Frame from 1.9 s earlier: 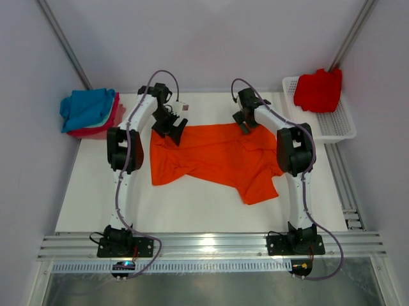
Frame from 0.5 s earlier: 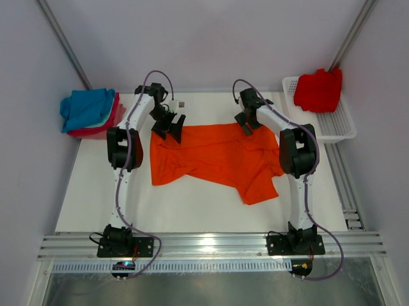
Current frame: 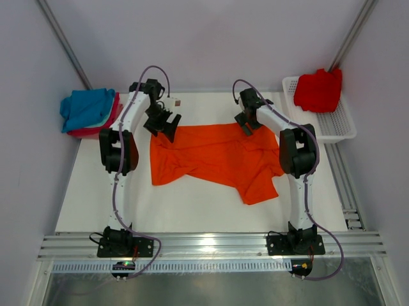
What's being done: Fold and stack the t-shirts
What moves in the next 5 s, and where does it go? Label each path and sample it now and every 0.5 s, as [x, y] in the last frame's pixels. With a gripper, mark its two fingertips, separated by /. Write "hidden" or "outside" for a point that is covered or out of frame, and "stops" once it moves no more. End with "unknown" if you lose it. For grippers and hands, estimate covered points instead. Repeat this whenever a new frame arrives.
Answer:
robot's left gripper: [158, 136]/[173, 142] [166, 132]/[179, 137] [160, 141]/[172, 148] [151, 140]/[163, 151] [152, 129]/[167, 138] [141, 134]/[156, 145] [139, 133]/[154, 145] [141, 119]/[157, 129] [144, 123]/[160, 133] [143, 118]/[159, 129] [143, 117]/[158, 128]
robot's right gripper: [252, 133]/[268, 121] [252, 133]/[268, 122] [252, 133]/[268, 122] [252, 134]/[268, 123] [252, 134]/[268, 123] [252, 134]/[268, 123] [252, 134]/[268, 123] [254, 131]/[269, 119] [261, 125]/[277, 114] [265, 135]/[281, 123] [267, 139]/[284, 128]

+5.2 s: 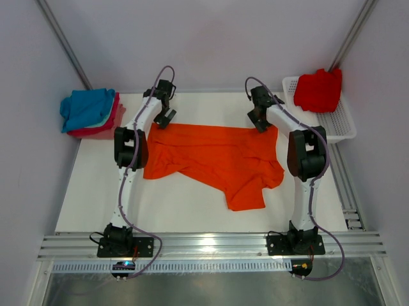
orange t-shirt: [218, 159] [218, 159] [218, 158] [218, 155] [220, 150] stops
robot's left gripper: [143, 117]/[158, 128] [143, 117]/[158, 128] [143, 117]/[159, 128] [143, 114]/[159, 125] [141, 105]/[157, 113] [122, 90]/[143, 96] [98, 110]/[121, 111] [114, 122]/[135, 123] [124, 154]/[143, 160] [122, 164]/[141, 170] [140, 166]/[156, 175]
robot's right gripper: [267, 129]/[284, 118] [261, 128]/[278, 117] [261, 134]/[277, 123] [260, 128]/[276, 117] [261, 119]/[277, 108] [278, 90]/[299, 79] [306, 117]/[331, 110] [288, 140]/[310, 132] [269, 169]/[285, 154] [268, 176]/[284, 163] [264, 184]/[279, 169]

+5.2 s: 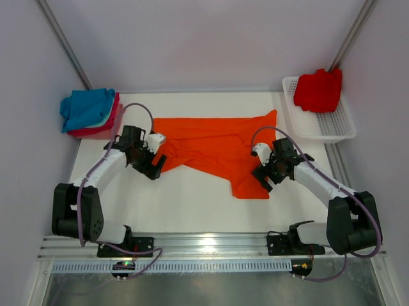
robot's left gripper: [143, 166]/[159, 176] [143, 165]/[159, 175] [149, 163]/[160, 170] [150, 167]/[160, 172] [155, 171]/[155, 172] stops
robot's right gripper: [263, 187]/[277, 172] [263, 191]/[276, 177] [262, 190]/[275, 176] [262, 190]/[275, 176] [262, 190]/[275, 176] [263, 190]/[272, 179] [263, 195]/[267, 189] [266, 197]/[266, 197] [262, 202]/[269, 184] [265, 214]/[269, 196] [261, 209]/[266, 191]

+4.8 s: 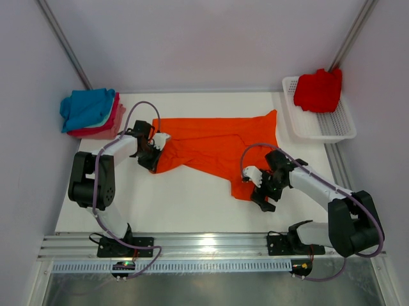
orange t-shirt: [220, 150] [220, 149] [220, 149] [218, 142] [217, 144] stops
robot's left gripper: [156, 172]/[156, 172] [156, 172]/[156, 172] [156, 167]/[156, 167] [153, 145]/[153, 145] [144, 147]/[144, 147] [145, 150]/[145, 150] [149, 137]/[149, 137] [147, 132]/[148, 132] [145, 136]/[145, 136] [147, 139]/[148, 139] [151, 141]/[151, 141]
robot's right gripper: [263, 210]/[267, 192] [261, 196]/[262, 194] [262, 184]/[262, 183] [265, 154]/[265, 154] [276, 157]/[276, 157] [278, 161]/[278, 161] [263, 146]/[263, 146] [263, 131]/[263, 131] [266, 132]/[266, 132] [264, 136]/[269, 130] [264, 136]/[278, 121]

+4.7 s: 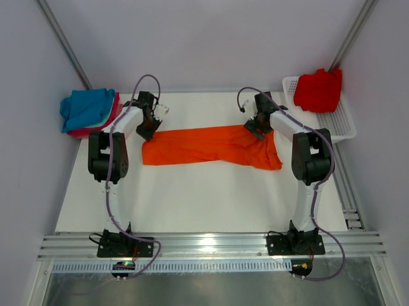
robot's left gripper: [149, 141]/[149, 141] [154, 141]/[154, 141] [166, 137]/[167, 137] [158, 143]/[158, 143] [146, 142]/[146, 142] [138, 143]/[151, 149] [133, 135]/[147, 143] [135, 134]/[152, 141] [165, 142]/[177, 149] [167, 154]/[178, 159] [166, 154]/[177, 160]
robot's right gripper: [262, 137]/[274, 123] [267, 137]/[282, 120] [258, 169]/[267, 153] [254, 171]/[263, 155] [255, 174]/[264, 158] [257, 175]/[266, 159] [257, 174]/[266, 158] [257, 172]/[268, 156] [259, 165]/[273, 151] [265, 157]/[280, 144] [269, 153]/[284, 140]

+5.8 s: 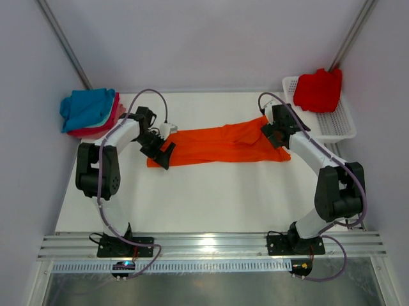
robot's left gripper: [156, 160]/[168, 168] [159, 148]/[173, 156] [162, 144]/[176, 151] [159, 143]/[174, 151] [155, 148]/[170, 156] [162, 117]/[176, 126] [164, 131]/[178, 139] [157, 131]/[171, 142] [157, 131]/[170, 145] [152, 148]/[164, 163] [170, 162]/[179, 180]
robot's right gripper: [280, 140]/[298, 128] [269, 139]/[287, 127] [259, 145]/[274, 133] [263, 142]/[279, 130] [267, 141]/[282, 130] [269, 140]/[284, 128] [269, 142]/[285, 130] [269, 144]/[284, 133] [267, 140]/[282, 128] [261, 131]/[276, 119] [257, 125]/[272, 114]

